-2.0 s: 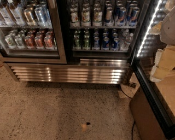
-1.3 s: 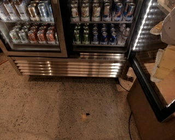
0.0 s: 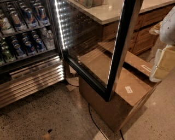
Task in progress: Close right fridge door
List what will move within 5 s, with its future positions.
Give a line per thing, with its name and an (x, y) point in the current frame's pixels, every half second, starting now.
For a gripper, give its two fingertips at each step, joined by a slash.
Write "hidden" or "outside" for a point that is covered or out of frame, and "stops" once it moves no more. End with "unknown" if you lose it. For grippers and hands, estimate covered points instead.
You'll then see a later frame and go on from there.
robot gripper: (150, 32)/(152, 80) (148, 36)/(150, 77) (147, 43)/(149, 71) (146, 52)/(147, 62) (145, 56)/(147, 59) (145, 56)/(146, 60) (142, 59)/(144, 62) (140, 62)/(142, 66) (141, 62)/(142, 66) (140, 59)/(142, 62) (136, 50)/(139, 54)

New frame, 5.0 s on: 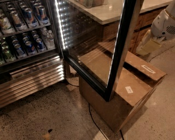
steel-framed glass fridge door: (101, 42) (102, 44) (110, 47) (121, 50) (114, 54) (122, 46) (129, 46) (136, 50) (144, 54) (145, 55) (147, 57)

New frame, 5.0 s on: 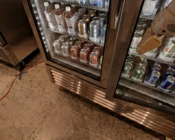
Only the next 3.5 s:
steel-framed glass fridge door: (147, 57) (147, 59) (140, 55) (140, 53) (140, 50) (139, 49) stops
robot gripper: (136, 49)/(139, 52) (136, 49)/(138, 53) (136, 49)/(138, 52) (136, 49)/(138, 52) (136, 49)/(138, 52) (136, 48)/(138, 53) (137, 44)/(138, 57) (137, 41)/(138, 59)

